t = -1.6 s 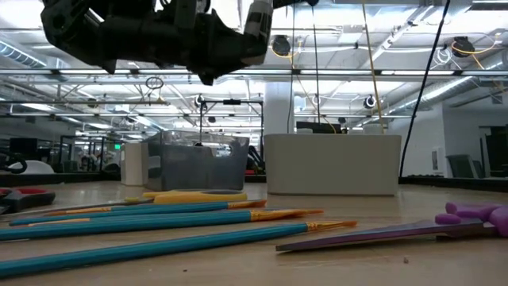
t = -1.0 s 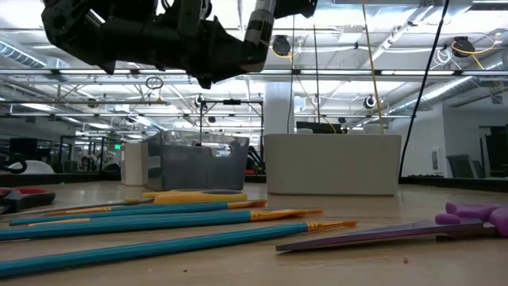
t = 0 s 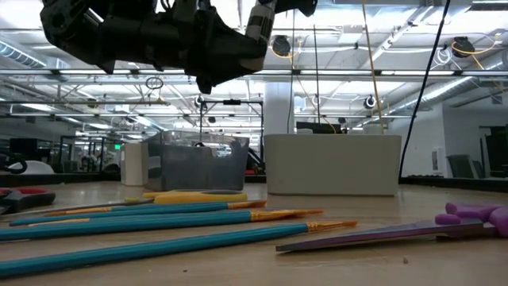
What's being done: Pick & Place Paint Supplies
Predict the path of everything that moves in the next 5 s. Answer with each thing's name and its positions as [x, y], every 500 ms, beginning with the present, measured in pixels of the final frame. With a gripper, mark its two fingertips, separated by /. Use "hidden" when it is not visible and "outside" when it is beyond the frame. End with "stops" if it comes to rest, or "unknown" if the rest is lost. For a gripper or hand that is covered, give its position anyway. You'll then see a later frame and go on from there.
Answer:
black paint bottle with white cap: [259, 33] [285, 61] [303, 95] [311, 135] [315, 152] [317, 154] stops
robot's left gripper: [264, 64]/[266, 49] [254, 47]/[256, 20] [253, 50]/[254, 23] stops
robot's right gripper: [259, 13]/[260, 21] [292, 20]/[293, 27] [301, 85]/[302, 88] [303, 118]/[304, 120] [311, 139]/[313, 140] [306, 136]/[308, 139] [306, 75]/[306, 86] [330, 15]/[318, 36] [411, 40]/[379, 67] outside outside

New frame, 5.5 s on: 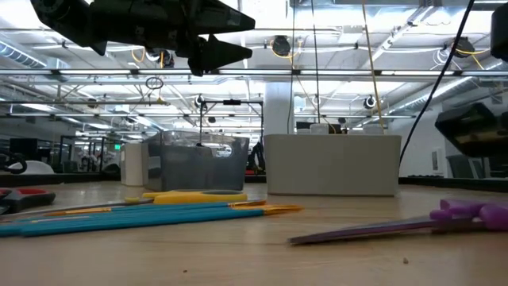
purple scissors: [429, 222] [395, 40] [297, 33] [274, 31] [263, 28] [252, 26] [249, 46] [212, 83] [190, 127] [181, 137] [176, 145]
robot's left gripper: [253, 51]/[254, 23] [255, 54]/[258, 15] [258, 39]/outside [254, 47]/[262, 6] [259, 37]/outside [253, 38]/[256, 19] [246, 41]/[247, 41] [210, 88]/[210, 88] [187, 130]/[187, 131] [178, 141]/[179, 141] [173, 144]/[174, 145]
robot's right gripper: outside [448, 63]/[447, 63] [339, 69]/[339, 69] [310, 48]/[310, 48] [300, 58]/[300, 58] [292, 54]/[291, 54] [288, 33]/[288, 33] [304, 21]/[303, 26] [303, 39]/[303, 42] [304, 59]/[304, 60] [303, 55]/[303, 56]

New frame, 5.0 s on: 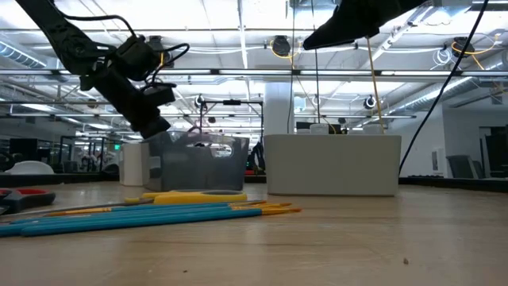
white bin: [159, 164] [159, 164] [159, 164] [159, 164] [159, 164] [158, 164] [153, 164] [148, 164] [143, 164] [140, 164] [138, 164]
robot's left gripper: [174, 143]/[175, 145] [169, 139]/[175, 147] [182, 110]/[194, 110] [193, 142]/[205, 143] [190, 156]/[198, 158] [194, 160]/[195, 160] [193, 158]/[194, 158] [188, 153]/[188, 153] [178, 160]/[178, 161] [175, 159]/[179, 161] [177, 140]/[186, 141]
robot's right gripper: [303, 55]/[303, 56] [304, 50]/[305, 52] [313, 17]/[312, 23] stops

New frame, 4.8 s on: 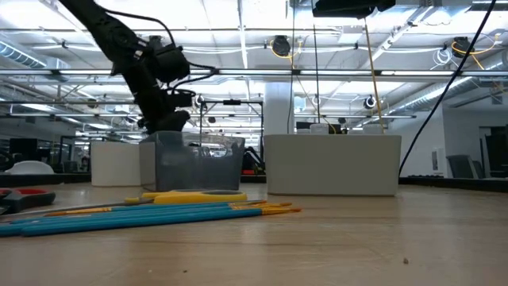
red scissors: [2, 193] [2, 193] [2, 193] [2, 193] [2, 193] [2, 193] [2, 193] [2, 193] [50, 103] [143, 36] [156, 73]
robot's left gripper: [177, 153]/[185, 155] [182, 113]/[192, 110] [133, 112]/[145, 112] [90, 133]/[101, 124] [1, 151]/outside outside outside outside [77, 120]/[77, 120] [165, 18]/[165, 17] [155, 64]/[156, 64]
robot's right gripper: [314, 19]/[312, 23] [314, 19]/[312, 23] [314, 20]/[313, 24] [315, 16]/[313, 22] [315, 13]/[314, 21] outside outside outside outside outside outside

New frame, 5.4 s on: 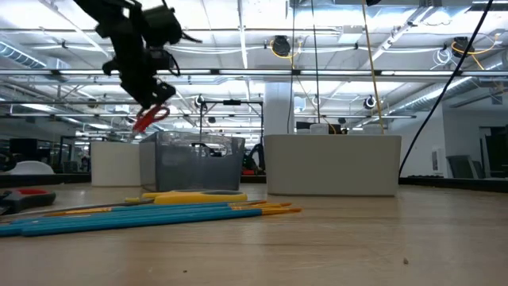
red scissors: [148, 120] [150, 129] [151, 137] hidden hidden hidden hidden hidden hidden hidden hidden
robot's left gripper: [149, 106]/[150, 106] [151, 120]/[151, 120] [152, 129]/[153, 130] [155, 132]/[157, 134] [157, 135]/[163, 143] [156, 134]/[167, 146] [165, 99]/[177, 104] [178, 68]/[178, 47] [160, 65]/[134, 38] [107, 134]/[65, 123] [86, 177]/[35, 183]

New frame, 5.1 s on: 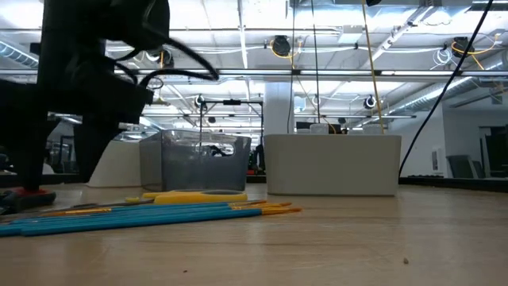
black and red scissors: [11, 202] [13, 201] [15, 200] [20, 199] [26, 199] [42, 198] [52, 197] [52, 197] [65, 171] [88, 128] [110, 84]
robot's left gripper: [77, 181]/[25, 189] [103, 151]/[69, 169] [38, 157]/[1, 167] [27, 164]/outside [20, 184]/outside [74, 170]/[56, 195] [99, 129]/[90, 125] [98, 189]/[56, 188] [91, 212]/[50, 218] [69, 213]/[67, 213] [127, 75]/[126, 73]

